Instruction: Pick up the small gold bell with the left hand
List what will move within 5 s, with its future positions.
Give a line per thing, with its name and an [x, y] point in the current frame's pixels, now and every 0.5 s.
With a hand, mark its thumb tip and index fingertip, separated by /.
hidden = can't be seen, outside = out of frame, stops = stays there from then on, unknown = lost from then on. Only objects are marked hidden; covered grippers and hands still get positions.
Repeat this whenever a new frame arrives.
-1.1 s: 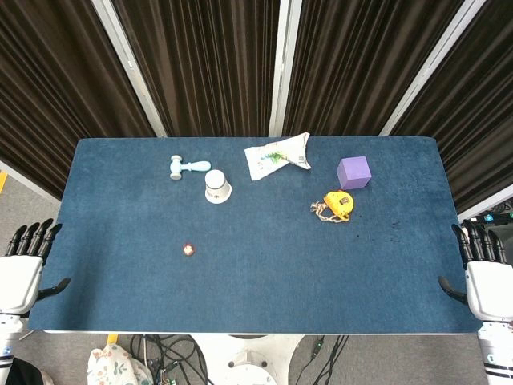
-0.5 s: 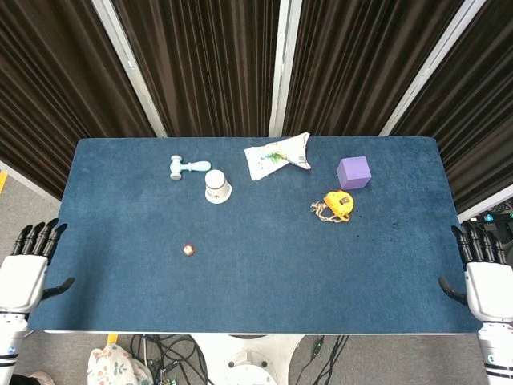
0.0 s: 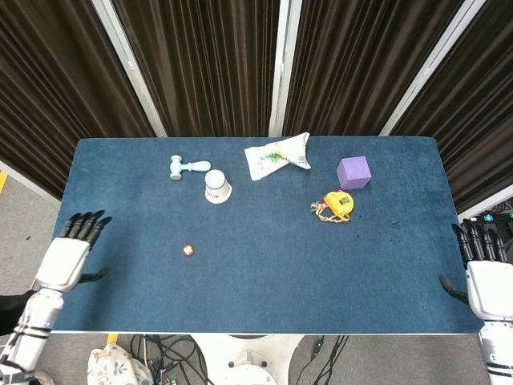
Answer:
small gold bell: [188, 249] [188, 249] [188, 249] [188, 249] [188, 249] [188, 249] [188, 249] [188, 249] [188, 249] [188, 249] [179, 240]
left robot hand: [108, 269]/[111, 217] [155, 264]/[168, 217] [174, 264]/[187, 225] [183, 262]/[192, 236] [185, 257]/[191, 240] [186, 254]/[190, 244] [187, 253]/[190, 245] [186, 253]/[190, 245] [187, 252]/[190, 245] [187, 252]/[190, 245] [177, 243]/[179, 235]

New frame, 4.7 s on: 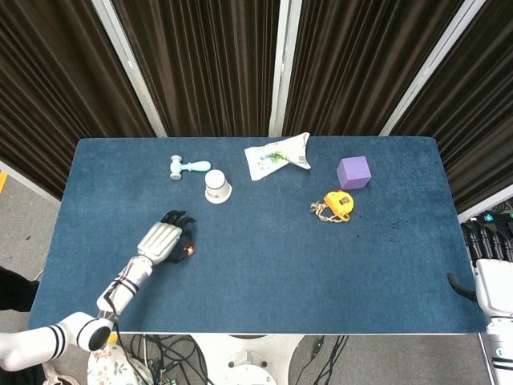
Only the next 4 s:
small gold bell: [188, 249] [173, 233] [172, 237] [171, 240] [173, 236] [168, 232] [160, 230] stops
left robot hand: [187, 252]/[190, 245] [171, 237]/[172, 229] [169, 240]/[171, 232] [168, 242]/[169, 234] [170, 239]/[171, 232] [165, 235]/[165, 228] [157, 232]/[158, 225] stops

